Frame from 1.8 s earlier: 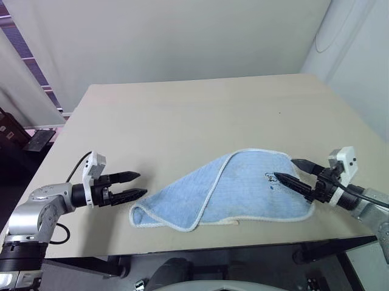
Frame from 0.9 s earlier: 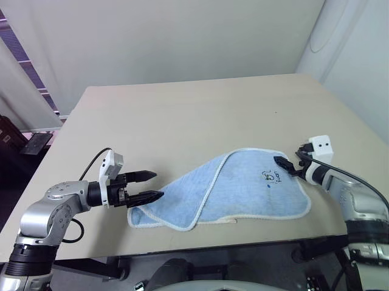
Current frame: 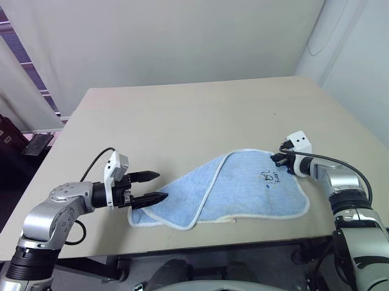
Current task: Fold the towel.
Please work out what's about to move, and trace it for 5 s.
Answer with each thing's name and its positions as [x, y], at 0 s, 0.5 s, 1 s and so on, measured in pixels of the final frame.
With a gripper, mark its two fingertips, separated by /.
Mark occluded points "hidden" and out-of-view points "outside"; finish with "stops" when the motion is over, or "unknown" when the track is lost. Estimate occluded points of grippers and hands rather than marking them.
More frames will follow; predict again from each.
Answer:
light blue towel: [230, 192] [227, 152] [231, 136] [232, 136] [234, 136] [236, 137] [238, 143] [241, 148] stops
left gripper: [160, 175]/[168, 195] [177, 172]/[183, 195] [207, 174]/[214, 199] [210, 182]/[214, 199] [212, 189]/[214, 198] [210, 188]/[211, 192] [200, 188]/[201, 195] [189, 189]/[191, 198] [210, 186]/[212, 198] [211, 190]/[212, 195] [207, 192]/[209, 194]
right gripper: [271, 156]/[274, 155] [275, 88]/[278, 86] [266, 74]/[269, 72] [269, 75]/[272, 73] [272, 76]/[275, 74] [277, 80]/[280, 78] [284, 89]/[287, 87] [291, 98]/[294, 96] [289, 99]/[292, 97] [289, 100]/[292, 98] [287, 101]/[289, 99]

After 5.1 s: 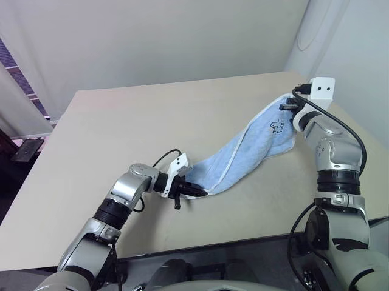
light blue towel: [238, 148] [239, 150] [236, 142] [231, 127] [228, 101] [226, 129] [226, 155] [225, 175] [224, 185] stops
left gripper: [206, 192]/[208, 195] [208, 194]/[210, 200] [192, 159]/[193, 161] [164, 97]/[165, 99] [153, 69]/[154, 71] [141, 113]/[142, 114] [141, 139]/[142, 141] [143, 158]/[144, 160] [145, 160]/[147, 163] [138, 156]/[147, 161] [139, 153]/[151, 160]
right gripper: [286, 101]/[289, 99] [285, 101]/[288, 99] [291, 99]/[293, 97] [301, 94]/[303, 92] [303, 66]/[305, 64] [302, 109]/[305, 108] [299, 137]/[301, 136] [295, 157]/[297, 156] [291, 170]/[295, 169] [290, 166]/[303, 167] [294, 170]/[304, 173]

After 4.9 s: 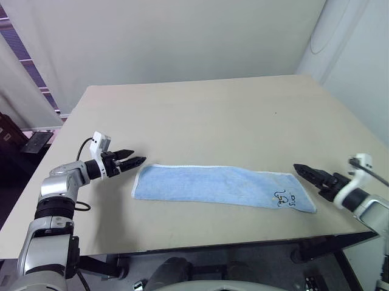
light blue towel: [222, 187] [222, 187] [222, 187] [222, 187] [222, 186] [219, 183] [212, 183] [205, 184] stops
left gripper: [134, 152]/[146, 158] [159, 161]/[167, 172] [169, 165]/[176, 179] [168, 167]/[176, 182] [166, 167]/[174, 182] [164, 165]/[172, 180] [164, 164]/[172, 178] [164, 163]/[172, 177] [204, 150]/[205, 155] [228, 191]/[229, 193] [219, 176]/[220, 178]
right gripper: [294, 164]/[305, 166] [298, 192]/[301, 202] [299, 193]/[302, 212] [298, 188]/[303, 203] [294, 190]/[295, 192] [274, 170]/[275, 172] [246, 172]/[247, 173] [216, 184]/[230, 177] [254, 158]/[261, 155] [237, 176]/[239, 174] [233, 168]/[235, 167]

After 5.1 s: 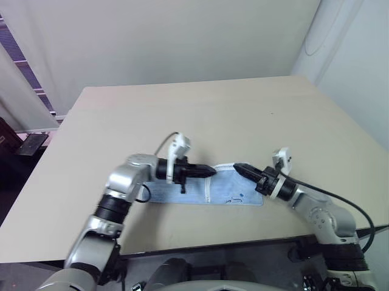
light blue towel: [204, 184] [204, 184] [204, 184] [204, 184] [202, 183] [203, 184] [219, 180] [230, 182] [235, 183] stops
left gripper: [216, 170]/[216, 172] [149, 153]/[148, 155] [141, 192]/[131, 202] [157, 187]/[149, 200] [156, 182]/[148, 194] [150, 185]/[149, 187] [194, 164]/[193, 165] [244, 190]/[244, 191] [262, 193]/[261, 195] [241, 152]/[246, 170] [223, 176]/[223, 178]
right gripper: [233, 165]/[235, 164] [224, 155]/[235, 146] [217, 154]/[227, 152] [222, 152]/[231, 151] [226, 149]/[234, 149] [227, 149]/[236, 149] [249, 152]/[263, 147] [266, 154]/[286, 153] [269, 157]/[288, 157] [273, 135]/[278, 135] [233, 172]/[235, 170]

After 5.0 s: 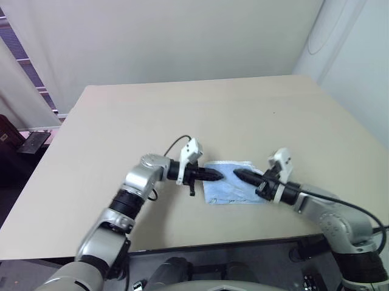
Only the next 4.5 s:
light blue towel: [235, 183] [234, 183] [233, 184] [232, 183] [229, 179] [246, 165] [309, 155] [319, 155] [318, 156] [324, 156]
left gripper: [223, 176]/[223, 178] [219, 172]/[219, 174] [209, 174]/[209, 176] [197, 188]/[197, 190] [201, 185]/[201, 187] [201, 181]/[201, 183] [202, 173]/[202, 174] [199, 168]/[199, 170] [197, 165]/[197, 167] [191, 157]/[194, 169]
right gripper: [233, 172]/[235, 170] [244, 169]/[249, 165] [258, 169]/[266, 169] [250, 186]/[256, 189] [233, 181]/[237, 183] [253, 165]/[255, 167] [312, 155]/[315, 157] [318, 151]/[321, 158] [322, 163]/[326, 172] [276, 156]/[289, 153]

